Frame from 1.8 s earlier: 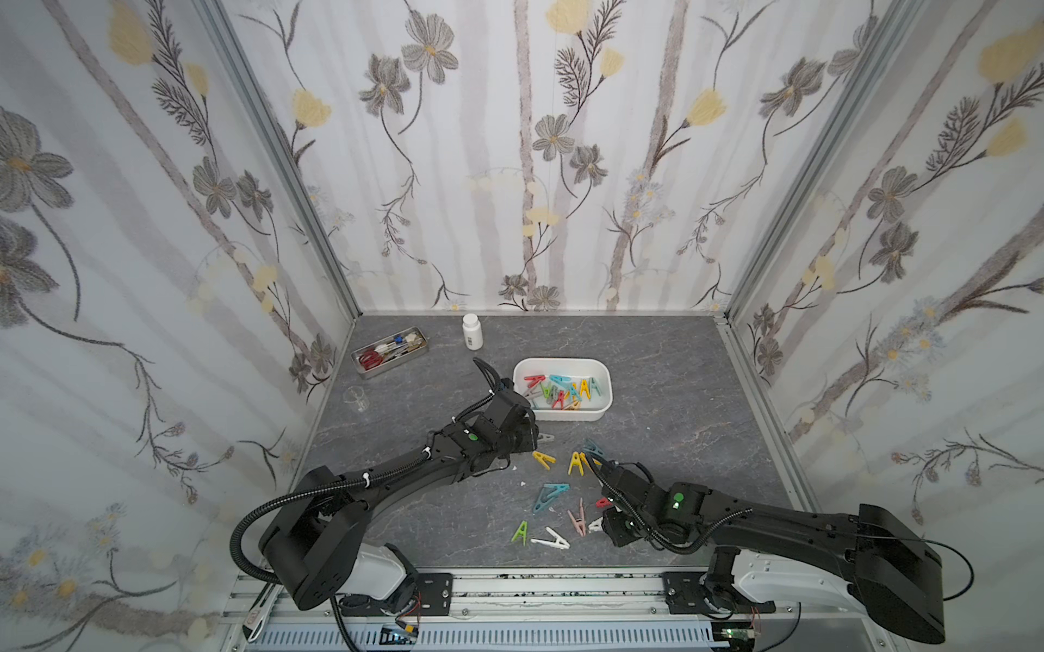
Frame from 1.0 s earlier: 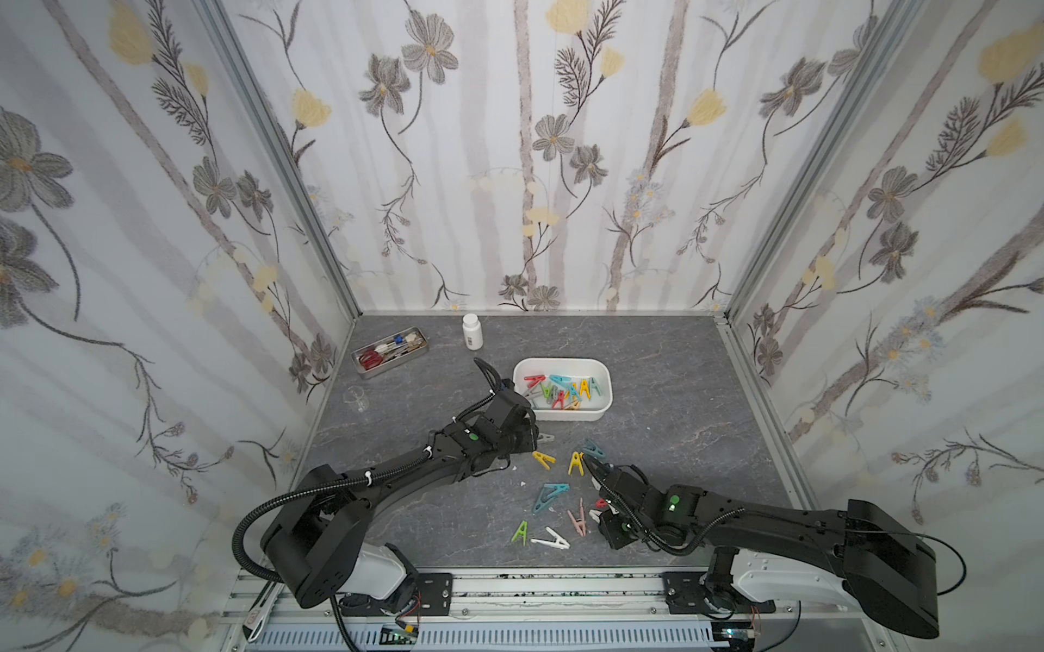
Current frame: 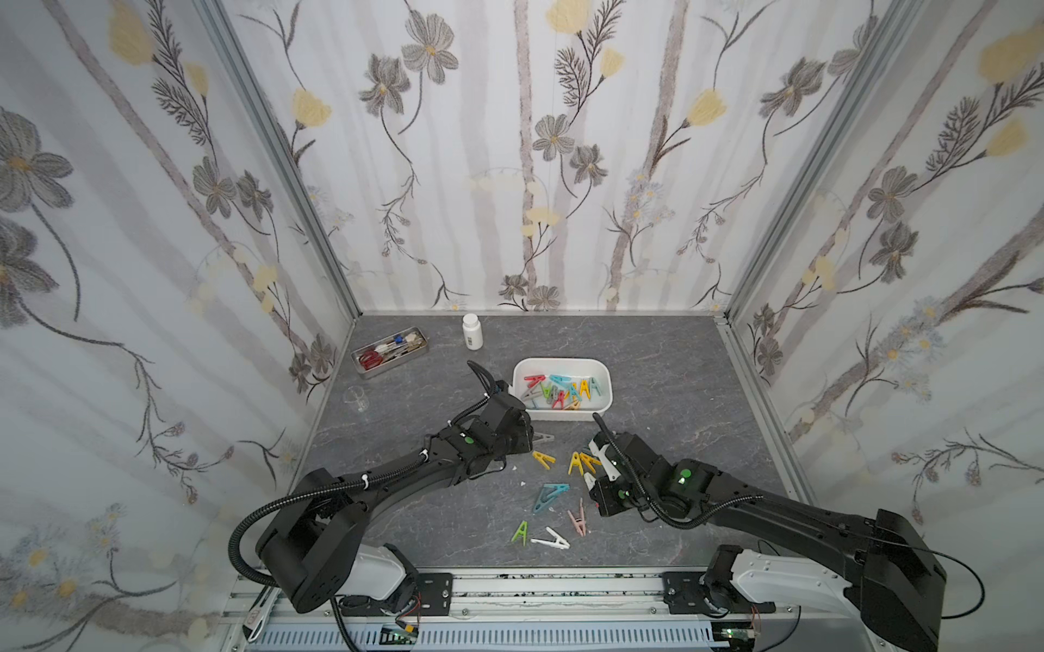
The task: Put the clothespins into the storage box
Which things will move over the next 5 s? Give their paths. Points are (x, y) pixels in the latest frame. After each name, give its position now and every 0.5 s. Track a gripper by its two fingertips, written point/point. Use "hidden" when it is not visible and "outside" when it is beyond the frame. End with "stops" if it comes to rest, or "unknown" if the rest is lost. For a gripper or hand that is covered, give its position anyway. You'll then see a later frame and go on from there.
white clothespin: (592, 486) hidden hidden hidden hidden (563, 396) stops
robot's left gripper: (514, 433)/(531, 430) (512, 425)/(528, 422) (499, 440)/(515, 435) (489, 440)/(506, 435) (490, 448)/(508, 443) (496, 454)/(514, 451) (511, 493)/(528, 493) (518, 537)/(532, 537) (518, 541)/(529, 540) (521, 540)/(525, 539) (523, 530)/(523, 529)
robot's right gripper: (592, 495)/(592, 495) (585, 424)/(585, 424) (578, 388)/(579, 388) (572, 381)/(572, 381) (569, 381)/(576, 380) (570, 383)/(577, 382) (569, 411)/(577, 409) (567, 416)/(574, 414) stops

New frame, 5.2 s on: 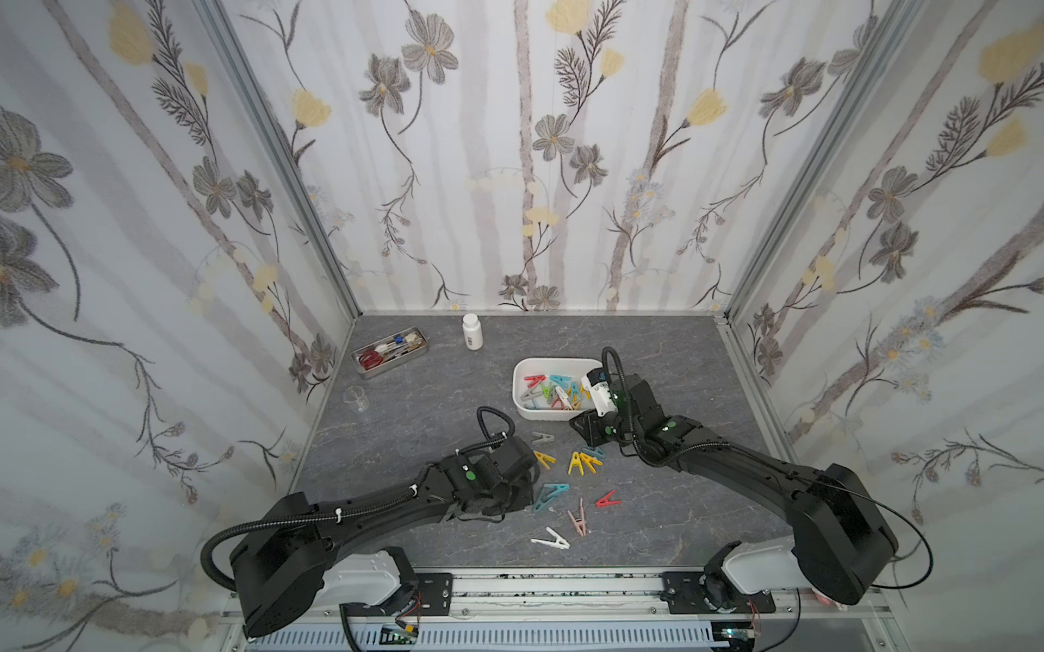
pink clothespin: (579, 518) (579, 518) (579, 518) (579, 518) (579, 518) (579, 518) (579, 518) (582, 522) (579, 518) (572, 442) (572, 393)
robot's left gripper: (524, 496)/(525, 496) (541, 405)/(541, 405) (551, 382)/(555, 381) (549, 380)/(559, 378) (542, 390)/(552, 389) (526, 404)/(539, 403) (514, 412)/(528, 411) (510, 413)/(524, 411) (510, 414)/(524, 412) (505, 429)/(519, 426) (495, 437)/(509, 433)
robot's right gripper: (570, 423)/(576, 421) (577, 428)/(584, 426) (595, 453)/(603, 451) (595, 455)/(603, 453) (588, 467)/(597, 465) (580, 503)/(594, 500) (576, 508)/(588, 505) (578, 507)/(580, 506) (577, 498)/(577, 498) (576, 417)/(576, 417) (580, 370)/(580, 370)

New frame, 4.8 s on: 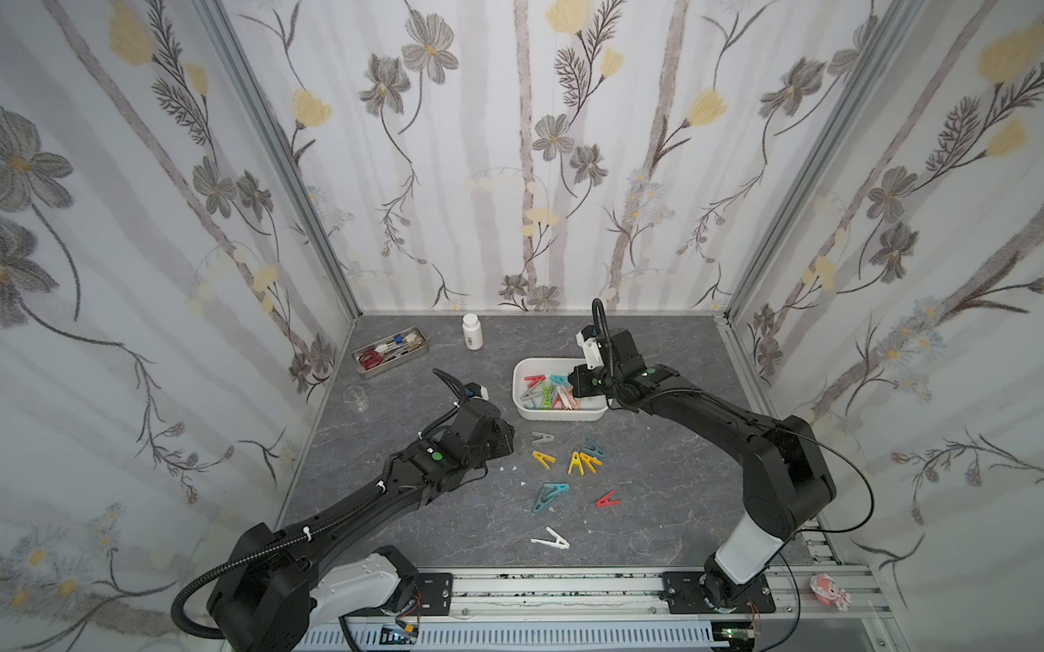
robot's left gripper: (498, 434)/(512, 430) (494, 439)/(508, 435) (500, 447)/(513, 444) (512, 460)/(525, 459) (533, 497)/(547, 501) (546, 489)/(559, 494) (536, 484)/(546, 487) stops
robot's right gripper: (571, 378)/(571, 378) (580, 364)/(582, 364) (580, 362)/(586, 361) (574, 397)/(580, 395) (585, 436)/(593, 434) (585, 437)/(593, 435) (589, 442)/(596, 440) stops

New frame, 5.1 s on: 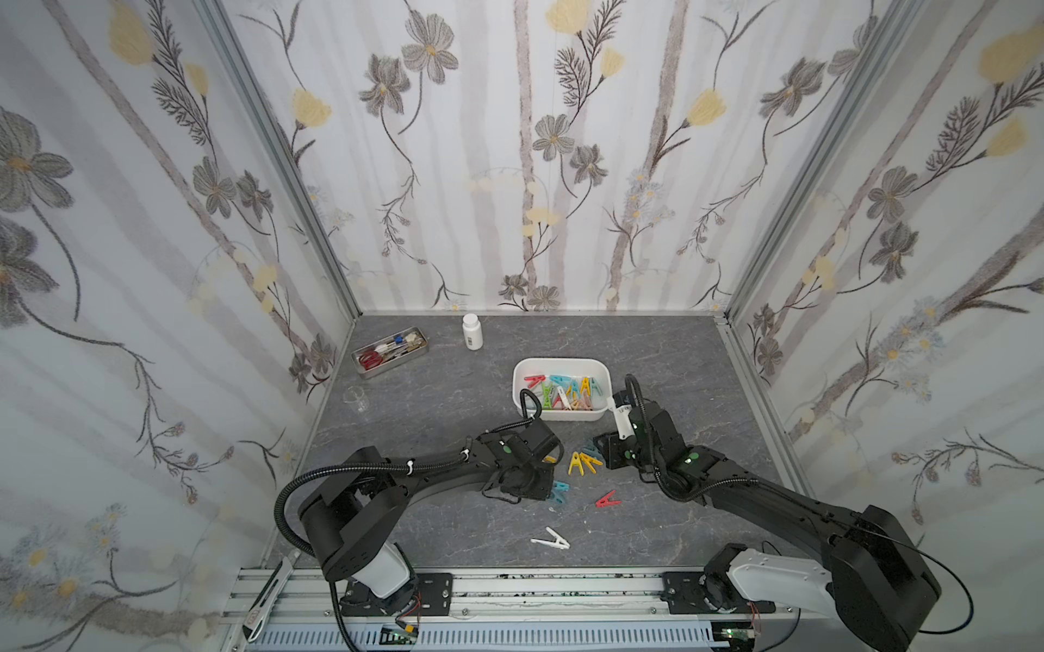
teal clothespin: (555, 499) (555, 499) (554, 499) (551, 489) (550, 447) (559, 400) (568, 389) stops
robot's left gripper: (536, 490)/(548, 492) (543, 487)/(557, 490) (548, 488)/(556, 489) (548, 485)/(549, 485) (551, 432)/(551, 432) (563, 373)/(564, 373) (566, 372)/(572, 371) (565, 370)/(574, 368) (557, 396)/(567, 396) (537, 408)/(549, 407) (528, 411)/(541, 411)
robot's right gripper: (594, 441)/(601, 440) (594, 441)/(601, 440) (597, 442)/(603, 441) (598, 440)/(604, 439) (600, 441)/(608, 440) (611, 451)/(620, 450) (616, 457)/(625, 456) (616, 461)/(625, 460) (614, 479)/(626, 479) (605, 492)/(616, 494) (604, 498)/(616, 499)

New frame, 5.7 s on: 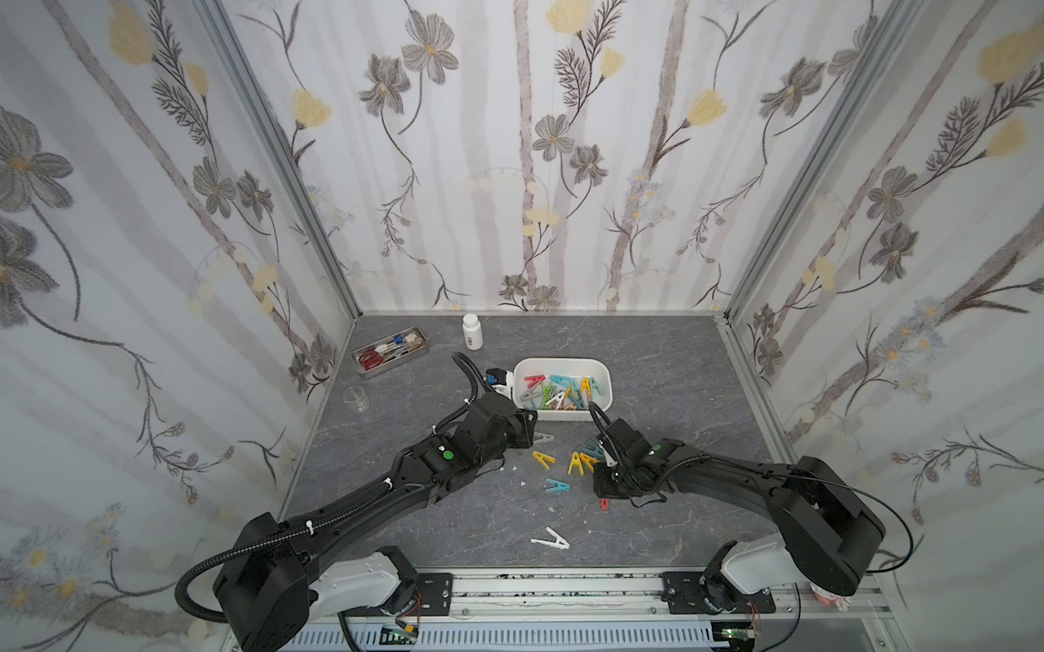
red clothespin: (605, 499) (607, 497) (590, 434) (571, 387) (571, 388) (566, 399) stops
robot's left gripper: (522, 415)/(535, 414) (521, 413)/(535, 412) (513, 422)/(526, 419) (497, 431)/(511, 427) (498, 439)/(512, 435) (503, 451)/(517, 448) (520, 479)/(539, 481) (538, 520)/(558, 530) (545, 532)/(562, 546) (544, 540)/(558, 551) (546, 548)/(552, 553)
robot's right gripper: (595, 490)/(601, 490) (600, 487)/(600, 487) (586, 420)/(586, 420) (567, 372)/(567, 372) (567, 370)/(573, 370) (572, 372)/(580, 371) (577, 407)/(587, 405) (586, 425)/(599, 422) stops

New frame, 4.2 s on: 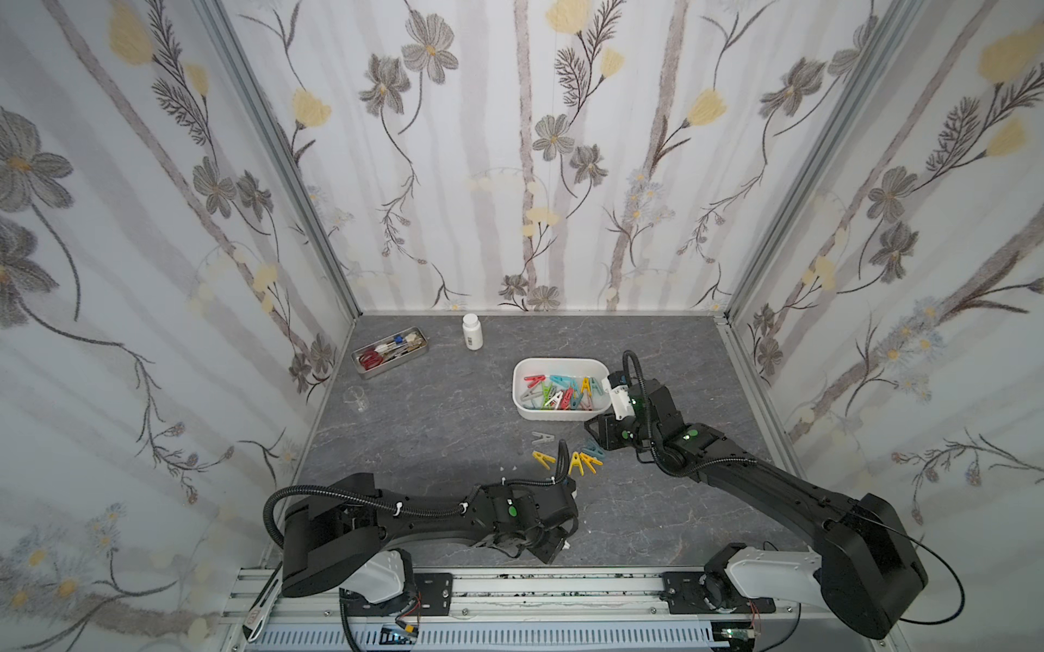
white clothespin: (551, 540) (554, 537) hidden (553, 494) (553, 409) (553, 386) (551, 394) stops
robot's left gripper: (544, 534)/(561, 548) (544, 544)/(556, 554) (548, 549)/(549, 550) (554, 513)/(555, 513) (558, 406)/(559, 406) (561, 377)/(562, 377) (551, 381)/(562, 380) (547, 377)/(558, 376) (532, 406)/(544, 405) (514, 412)/(528, 410) (510, 418)/(523, 415)
robot's right gripper: (585, 425)/(598, 423) (585, 425)/(598, 423) (585, 426)/(597, 423) (585, 424)/(597, 421) (589, 433)/(601, 431) (597, 437)/(610, 435) (599, 440)/(611, 438) (596, 445)/(607, 443) (583, 466)/(594, 462) (575, 467)/(583, 465) (575, 466)/(582, 464)

